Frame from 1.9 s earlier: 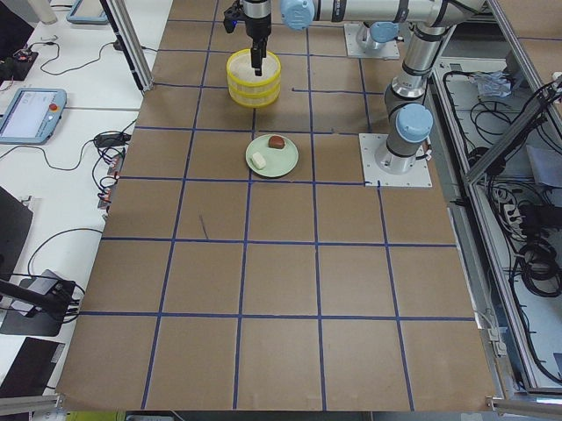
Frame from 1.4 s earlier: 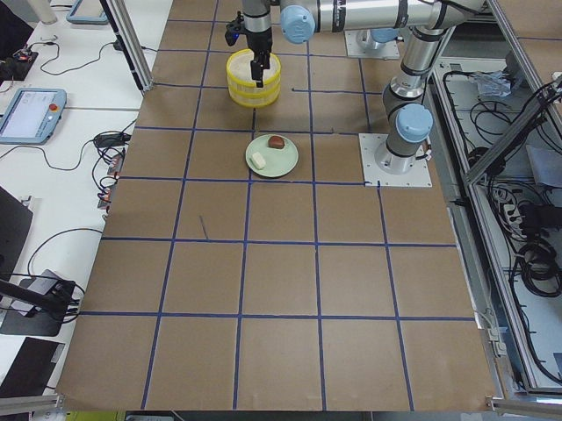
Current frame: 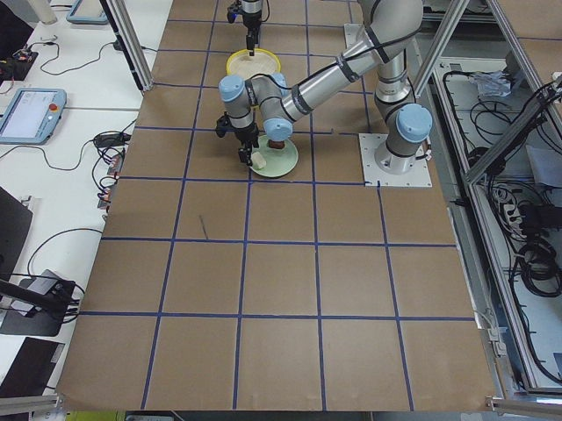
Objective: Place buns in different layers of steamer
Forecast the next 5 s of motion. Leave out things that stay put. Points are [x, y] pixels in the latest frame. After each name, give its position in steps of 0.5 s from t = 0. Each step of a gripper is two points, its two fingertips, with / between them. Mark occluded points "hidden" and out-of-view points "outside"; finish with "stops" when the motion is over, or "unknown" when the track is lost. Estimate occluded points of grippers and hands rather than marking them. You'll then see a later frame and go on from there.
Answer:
white bun: [258, 160] [259, 156] [251, 133] [247, 102] [249, 72] [249, 72] [249, 72] [249, 72] hidden hidden hidden
brown bun: [277, 142] hidden [285, 149] stops
yellow steamer layer with white liner: [254, 71] [254, 69] [252, 57] [249, 40] [247, 22] [248, 20] [248, 18] [248, 24] [248, 39] [248, 55] [248, 68]
robot's left gripper: [251, 165]/[257, 148] [254, 163]/[256, 157] [243, 143]/[244, 142] [241, 99]/[241, 98] [243, 72]/[243, 70] [243, 70]/[243, 68] [243, 75]/[242, 59] [243, 93]/[245, 76] [267, 135]/[269, 116] [276, 155]/[279, 136] [278, 160]/[281, 141]
robot's right gripper: [253, 57]/[257, 45] [253, 56]/[254, 52] [254, 54]/[255, 52] [255, 33]/[255, 32] [257, 8]/[258, 6] [259, 2]/[260, 1] [259, 3]/[260, 2] [258, 14]/[258, 13] [256, 45]/[257, 43] [258, 53]/[258, 51] [260, 55]/[261, 53]

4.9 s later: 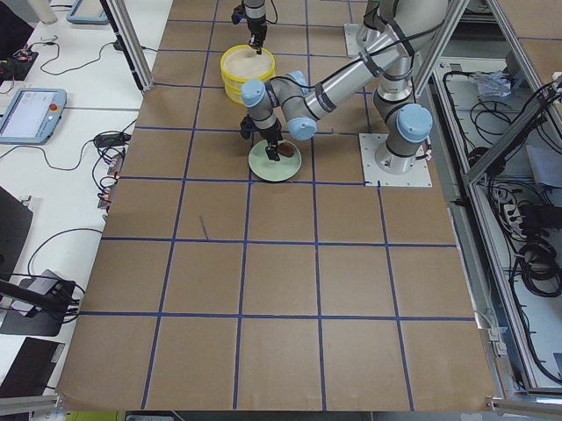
brown bun: [285, 149] [285, 149] [285, 144] [284, 139] [277, 126] [262, 103] [248, 81] [239, 70] [237, 75] stops
robot's left gripper: [278, 160]/[281, 141] [280, 160]/[282, 142] [282, 158]/[282, 144] [282, 146]/[282, 143] [274, 130]/[274, 129] [258, 105]/[258, 103] [242, 75]/[242, 73] [237, 69]/[237, 66] [236, 71]/[235, 53] [243, 74]/[244, 56] [265, 73]/[264, 54]
robot's right gripper: [260, 54]/[261, 53] [261, 55]/[262, 54] [262, 57]/[263, 55] [263, 58]/[268, 50] [263, 9]/[268, 1] outside outside outside outside outside outside

